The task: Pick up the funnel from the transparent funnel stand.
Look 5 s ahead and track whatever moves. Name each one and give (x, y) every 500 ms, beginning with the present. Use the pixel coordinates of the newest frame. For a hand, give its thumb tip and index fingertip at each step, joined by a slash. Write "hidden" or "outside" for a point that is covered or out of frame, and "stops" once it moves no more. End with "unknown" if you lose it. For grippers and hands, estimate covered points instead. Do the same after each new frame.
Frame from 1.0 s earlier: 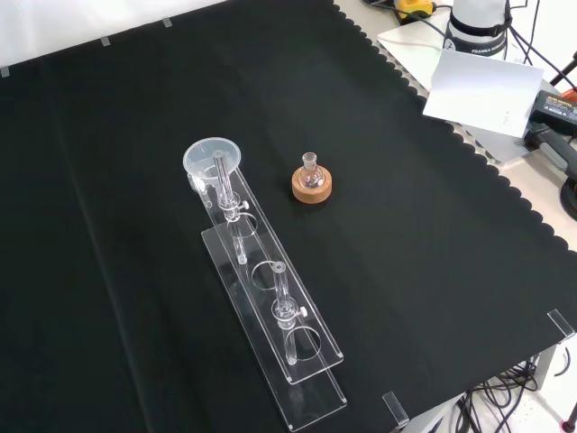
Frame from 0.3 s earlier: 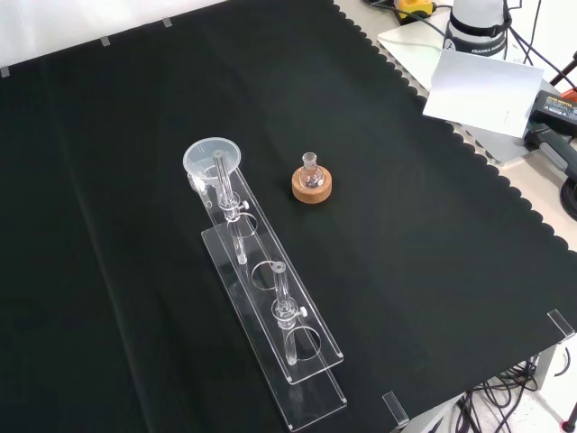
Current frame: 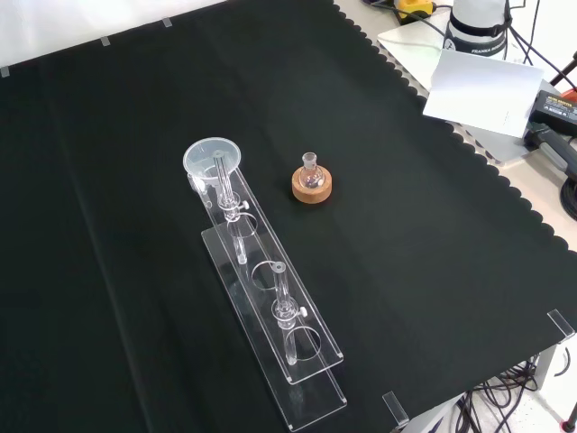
five-fingered robot hand: outside outside outside (286, 47)/(218, 46) (282, 71)/(216, 73) (272, 88)/(206, 93) (267, 112)/(202, 117) (266, 121)/(194, 122) (270, 134)/(187, 131) (272, 152)/(184, 147) (268, 160)/(178, 161)

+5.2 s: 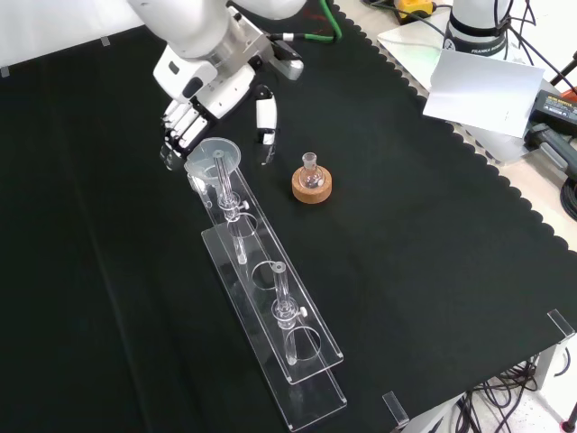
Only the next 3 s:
translucent plastic funnel: (214, 166) (214, 166) (213, 166) (212, 166) (212, 165) (215, 161) (221, 130)
five-fingered robot hand: (265, 161)/(175, 166) (259, 161)/(170, 172) (258, 163)/(171, 172) (250, 163)/(163, 170) (249, 164)/(166, 171) (247, 160)/(177, 166) (256, 132)/(182, 130)

